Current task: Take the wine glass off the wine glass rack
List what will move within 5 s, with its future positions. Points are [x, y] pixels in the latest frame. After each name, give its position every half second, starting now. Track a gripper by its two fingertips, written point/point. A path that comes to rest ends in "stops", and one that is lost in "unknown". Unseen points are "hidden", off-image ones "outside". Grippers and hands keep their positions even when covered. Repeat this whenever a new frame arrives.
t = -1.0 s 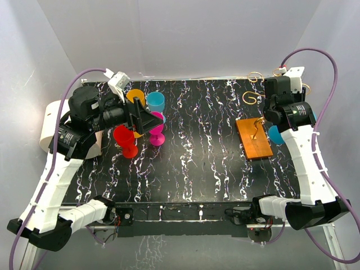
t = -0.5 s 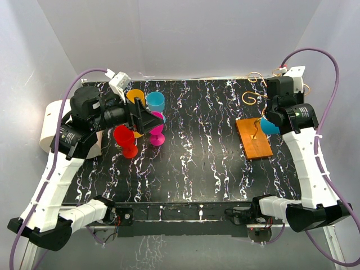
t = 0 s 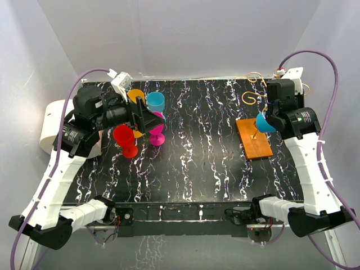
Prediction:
blue plastic wine glass: [273, 120] [272, 121] [272, 118] [276, 116] [279, 116] [282, 118] [285, 123] [272, 132] [242, 135] [219, 120] [209, 120]
robot's left gripper: [152, 113]/[165, 120] [153, 114]/[166, 120] [153, 114]/[166, 120] [152, 114]/[165, 120] [151, 115]/[164, 121] [150, 116]/[163, 123] [149, 116]/[162, 123] [150, 117]/[163, 123] [165, 123]/[172, 122] [188, 126]/[193, 124] [196, 123]/[197, 123]
robot's right gripper: [301, 112]/[302, 112] [299, 112]/[300, 112] [297, 106]/[297, 105] [298, 100]/[299, 99] [303, 98]/[303, 97] [305, 101]/[306, 101] [313, 111]/[313, 111] [308, 128]/[309, 128] [271, 126]/[272, 126] [249, 106]/[250, 106] [241, 108]/[241, 108]

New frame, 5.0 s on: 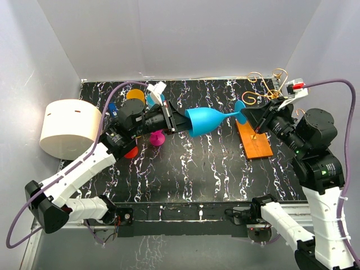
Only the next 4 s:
blue plastic wine glass: [211, 119] [183, 136] [156, 157] [147, 153] stops
robot's left gripper: [196, 123]/[197, 123] [170, 138]/[170, 138] [142, 160]/[142, 160] [134, 153]/[134, 153] [135, 153]/[138, 153] [132, 143]/[146, 142] [124, 114]/[145, 111] [106, 93]/[128, 93] [96, 89]/[117, 91]
robot's right gripper: [241, 108]/[242, 108] [226, 112]/[244, 104] [230, 107]/[253, 97] [231, 107]/[255, 97] [233, 106]/[258, 95] [235, 105]/[259, 96] [240, 99]/[264, 94] [247, 90]/[272, 90] [250, 88]/[275, 89]

